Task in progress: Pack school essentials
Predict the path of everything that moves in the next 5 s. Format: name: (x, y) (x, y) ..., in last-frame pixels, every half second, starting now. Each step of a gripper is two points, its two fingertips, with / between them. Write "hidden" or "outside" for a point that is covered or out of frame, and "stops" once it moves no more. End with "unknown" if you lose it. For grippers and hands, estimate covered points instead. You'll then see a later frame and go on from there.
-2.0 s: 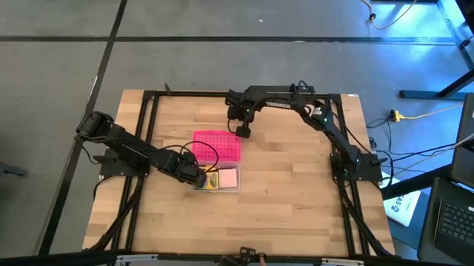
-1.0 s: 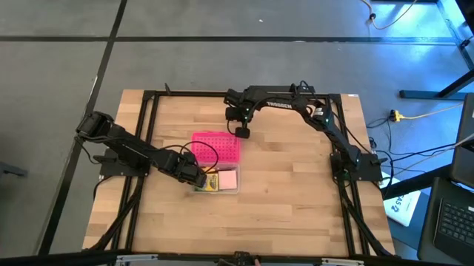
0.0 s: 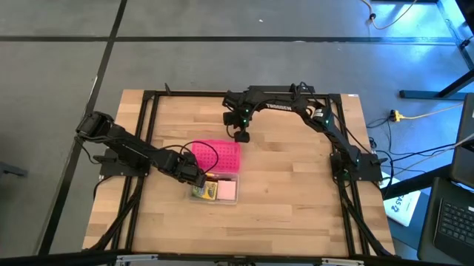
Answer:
pencil case with pink lid: (215, 171) (215, 173) (215, 174) (215, 177) (215, 180) (213, 183) (213, 186) (213, 187) (212, 190) (210, 195) (206, 199)
yellow crayon box: (204, 190) (204, 191) (204, 191) (201, 194) (199, 195) (197, 197) (197, 198) (198, 199) (198, 199) (198, 199) hidden
pink sticky note pad: (227, 190) (226, 192) (225, 194) (223, 197) (219, 202) (217, 206) (216, 209) (216, 210) (216, 210) (216, 210) hidden
robot's left gripper: (190, 178)/(194, 179) (190, 178)/(194, 179) (190, 178)/(194, 179) (190, 178)/(194, 180) (190, 178)/(194, 179) (190, 178)/(194, 179) (189, 179)/(193, 180) (190, 177)/(194, 179) (184, 173)/(188, 174) (180, 165)/(184, 166) (176, 162)/(179, 163)
robot's right gripper: (236, 142)/(235, 129) (234, 144)/(235, 130) (235, 148)/(237, 133) (233, 151)/(234, 138) (231, 155)/(231, 142) (229, 161)/(226, 150) (226, 164)/(223, 154) (225, 164)/(222, 153) (225, 165)/(221, 155) (216, 172)/(209, 161) (211, 186)/(202, 173)

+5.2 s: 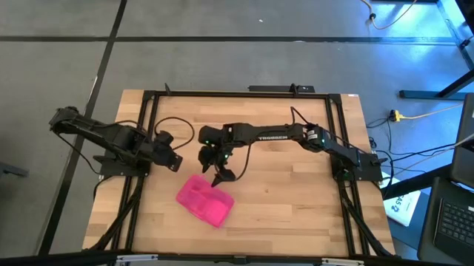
pencil case with pink lid: (205, 201) (205, 201) (206, 201) (211, 197) (218, 182) (223, 169) (222, 169) (224, 166) (226, 161) (229, 155) (233, 153)
robot's left gripper: (174, 159)/(178, 161) (192, 185)/(194, 188) (194, 201)/(196, 205) (197, 200)/(200, 203) (207, 180)/(210, 183) (214, 161)/(217, 165) (193, 147)/(196, 150) (185, 144)/(188, 148) stops
robot's right gripper: (211, 186)/(203, 173) (223, 178)/(217, 164) (225, 176)/(218, 162) (227, 175)/(220, 161) (235, 160)/(231, 142) (237, 166)/(232, 147) (228, 184)/(221, 165) (227, 200)/(219, 183) (233, 199)/(225, 183) (241, 182)/(235, 165) (257, 177)/(253, 160)

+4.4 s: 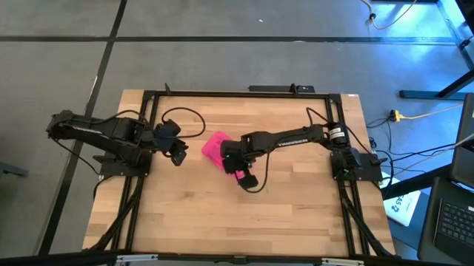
robot's left gripper: (185, 144)/(188, 147) (186, 145)/(189, 148) (187, 147)/(189, 150) (175, 137)/(175, 137) (164, 124)/(164, 124) (162, 126)/(162, 126) (169, 132)/(169, 132) (181, 143)/(181, 143) (186, 147)/(186, 147) stops
robot's right gripper: (239, 184)/(233, 168) (255, 178)/(250, 161) (263, 160)/(263, 142) (285, 135)/(285, 133) (300, 127)/(300, 126) (308, 130)/(308, 130) (322, 131)/(322, 131) (313, 135)/(313, 135) (299, 147)/(299, 147) (298, 138)/(298, 137) (298, 138)/(298, 137)

